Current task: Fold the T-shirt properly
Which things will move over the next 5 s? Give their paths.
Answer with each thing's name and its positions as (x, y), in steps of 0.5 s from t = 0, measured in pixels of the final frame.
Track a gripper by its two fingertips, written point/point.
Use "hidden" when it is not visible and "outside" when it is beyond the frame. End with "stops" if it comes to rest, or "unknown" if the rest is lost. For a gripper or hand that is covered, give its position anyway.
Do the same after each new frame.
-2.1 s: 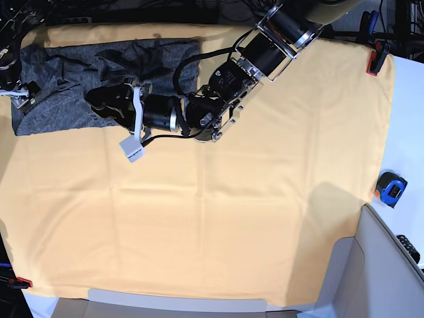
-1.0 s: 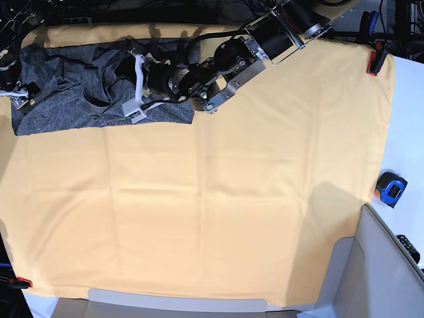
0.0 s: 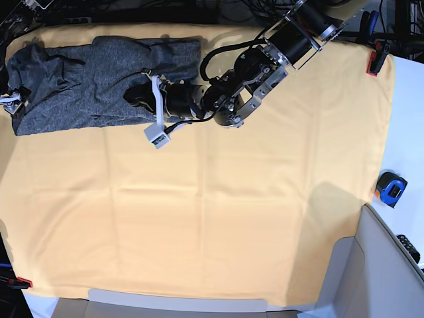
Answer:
dark grey T-shirt: (107, 84) (107, 84) (107, 84) (108, 84) (109, 84) (113, 83) (125, 82) (143, 83) (156, 83) stops
robot's left gripper: (128, 94)/(128, 93) (146, 94)/(146, 94) (149, 94)/(149, 94) (148, 94)/(148, 94) (148, 94)/(148, 94) (148, 94)/(148, 94) (149, 91)/(149, 91) (156, 96)/(156, 95) (172, 120)/(171, 120) (188, 137)/(188, 137) (189, 136)/(189, 136)
robot's right gripper: (25, 111)/(6, 98) (31, 102)/(13, 95) (28, 109)/(15, 99) (43, 89)/(26, 84) (60, 99)/(43, 94) (61, 95)/(56, 94) (68, 98)/(65, 98) (137, 96)/(134, 98) (170, 91)/(167, 93) (176, 79)/(173, 81) (172, 79)/(167, 83)

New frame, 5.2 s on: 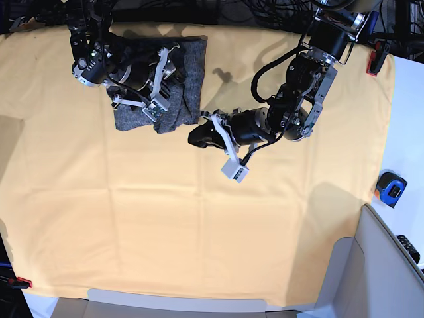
robot's left gripper: (190, 136)/(189, 136) (190, 137)/(189, 137) (190, 138)/(190, 137) (190, 137)/(190, 137) (191, 137)/(190, 137) (190, 137)/(190, 137) (195, 137)/(195, 137) (196, 137)/(196, 137) (197, 133)/(196, 133) (199, 133)/(199, 133) (247, 138)/(240, 135)
robot's right gripper: (178, 74)/(163, 88) (182, 74)/(161, 94) (210, 97)/(189, 119) (83, 125)/(83, 125) (100, 88)/(100, 88) (164, 78)/(164, 78) (195, 74)/(195, 74) (151, 105)/(151, 105) (178, 94)/(178, 94) (200, 95)/(200, 95) (106, 140)/(95, 141)

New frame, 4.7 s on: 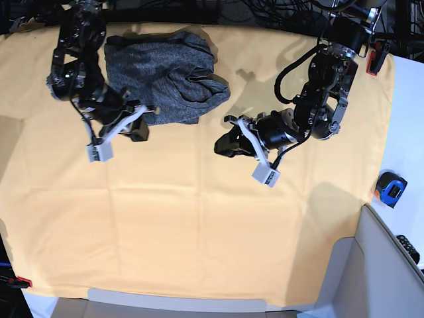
robot's left gripper: (217, 146)/(215, 145) (267, 125)/(259, 122) (268, 105)/(259, 103) (266, 76)/(257, 74) (253, 53)/(243, 46) (233, 53)/(223, 44) (228, 60)/(218, 50) (228, 58)/(213, 45) (218, 56)/(203, 45) (212, 56)/(197, 46) (204, 51)/(197, 45)
robot's right gripper: (147, 129)/(147, 129) (102, 128)/(89, 130) (133, 130)/(123, 131) (157, 114)/(151, 116) (153, 112)/(152, 113) stops

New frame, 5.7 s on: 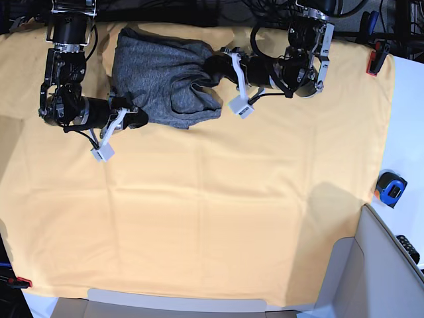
dark grey T-shirt: (164, 80) (168, 84) (170, 83) (172, 83) (172, 83) (172, 83) (170, 83) (174, 89) (172, 93) (171, 97) (169, 100)
robot's left gripper: (211, 65)/(209, 64) (218, 99)/(217, 98) (212, 89)/(211, 88) (238, 95)/(228, 87) (245, 74)/(233, 67) (217, 59)/(205, 47) (214, 68)/(202, 56) (217, 84)/(215, 82) (208, 119)/(206, 117) (198, 125)/(196, 123) (206, 131)/(199, 125)
robot's right gripper: (145, 114)/(144, 114) (135, 107)/(134, 107) (133, 105)/(133, 105) (132, 104)/(131, 105) (131, 104)/(130, 104) (131, 104)/(130, 104) (131, 103)/(130, 103) (131, 98)/(130, 98) (138, 88)/(137, 88) (143, 81)/(142, 81) (142, 79)/(130, 83)

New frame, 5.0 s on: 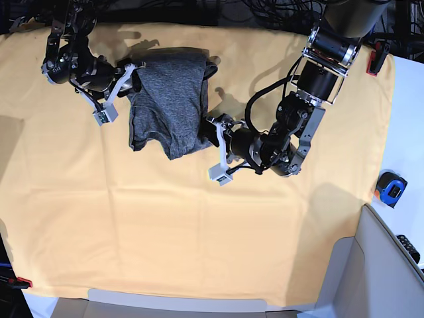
robot's left gripper: (206, 131)/(199, 125) (231, 174)/(222, 168) (210, 102)/(210, 102) (173, 76)/(173, 76) (201, 60)/(201, 60) (210, 92)/(210, 92) (334, 59)/(334, 59) outside outside outside (270, 2)/(270, 2)
robot's right gripper: (142, 79)/(130, 83) (110, 101)/(94, 104) (121, 124)/(121, 124) (149, 121)/(149, 121) (133, 133)/(133, 133) (119, 161)/(119, 161) (51, 72)/(51, 72) outside outside (159, 2)/(159, 2) (174, 3)/(174, 3)

